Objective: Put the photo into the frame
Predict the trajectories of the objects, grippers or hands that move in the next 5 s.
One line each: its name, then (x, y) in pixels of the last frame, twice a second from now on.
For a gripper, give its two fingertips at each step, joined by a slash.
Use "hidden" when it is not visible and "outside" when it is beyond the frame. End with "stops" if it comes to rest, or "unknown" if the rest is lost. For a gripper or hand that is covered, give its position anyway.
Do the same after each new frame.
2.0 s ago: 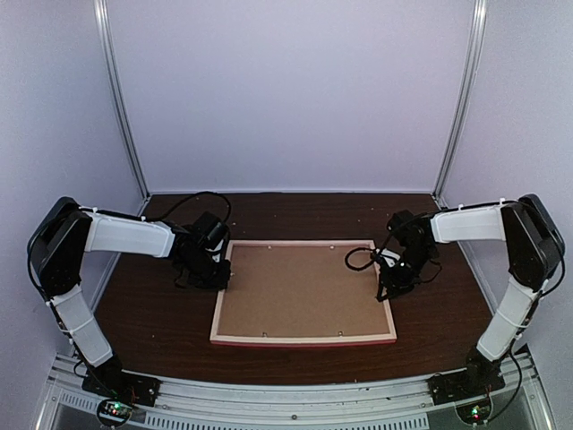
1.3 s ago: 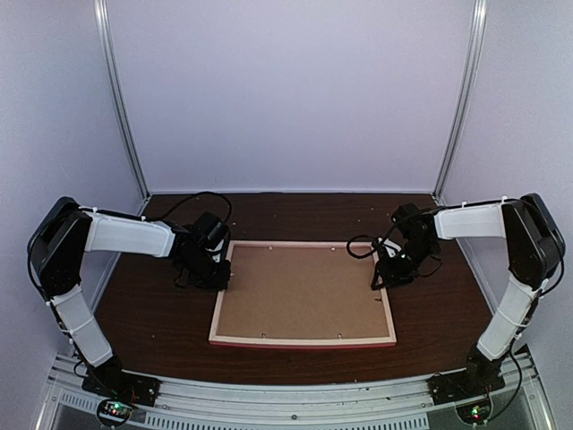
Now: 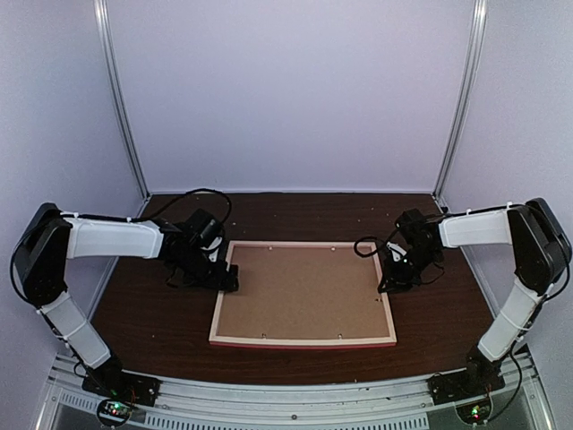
pink picture frame with photo: (303, 292) (303, 287) (296, 280) (291, 280) (284, 278) (281, 268) (284, 261) (273, 246) (249, 227) (242, 204) (239, 183)
robot's left gripper: (207, 284)/(237, 287) (241, 269)/(267, 281) (310, 299)/(319, 337) (317, 303)/(318, 338) (306, 310)/(305, 327) (304, 298)/(304, 309) (304, 281)/(305, 291) (300, 244)/(300, 254) (271, 213)/(272, 222) (236, 181)/(239, 189) (243, 138)/(249, 144)
robot's right gripper: (381, 290)/(386, 291) (378, 279)/(383, 279) (373, 268)/(377, 269) (370, 270)/(374, 272) (368, 270)/(369, 270) (367, 266)/(372, 268) (370, 233)/(378, 235) (378, 218)/(387, 221) (386, 199)/(397, 204) (377, 186)/(390, 190) (373, 185)/(386, 191)

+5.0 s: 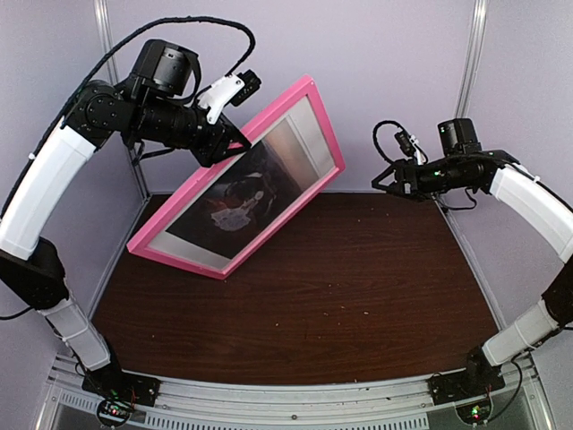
pink picture frame with photo: (238, 182) (258, 204) (278, 226) (288, 241) (291, 252) (294, 262) (294, 270) (294, 278) stops
robot's left gripper: (242, 140)/(248, 146) (250, 136)/(257, 136) (252, 169)/(257, 165) (247, 193)/(252, 187) (248, 207)/(252, 201) (245, 215)/(253, 203) (238, 243)/(249, 227) (236, 269)/(249, 255) (238, 265)/(250, 252) (235, 256)/(252, 246) (206, 235)/(230, 232)
robot's right gripper: (373, 185)/(386, 191) (374, 181)/(394, 189) (372, 186)/(393, 195) (371, 195)/(393, 203) (369, 204)/(391, 212) (368, 210)/(390, 218) (367, 213)/(389, 221) (366, 219)/(388, 226) (366, 225)/(390, 232) (378, 231)/(406, 234) (390, 232)/(420, 232)

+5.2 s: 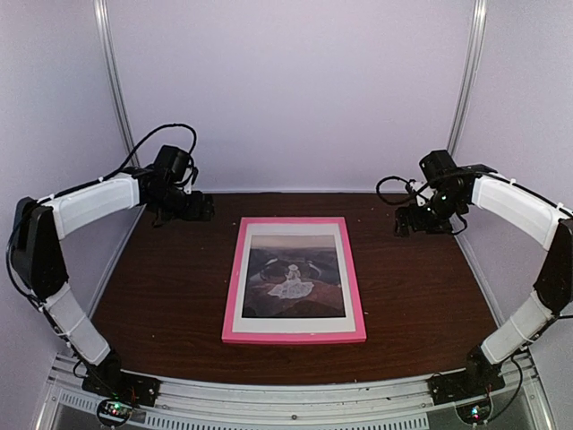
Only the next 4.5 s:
robot's left gripper: (182, 215)/(213, 215) (141, 208)/(174, 213) (126, 211)/(161, 216) (115, 216)/(150, 220) (119, 230)/(154, 236) (120, 233)/(155, 238) stops
robot's right gripper: (395, 233)/(427, 231) (407, 228)/(440, 223) (418, 222)/(452, 217) (433, 218)/(467, 215) (432, 227)/(465, 225) (429, 225)/(462, 223) (427, 224)/(460, 222) stops

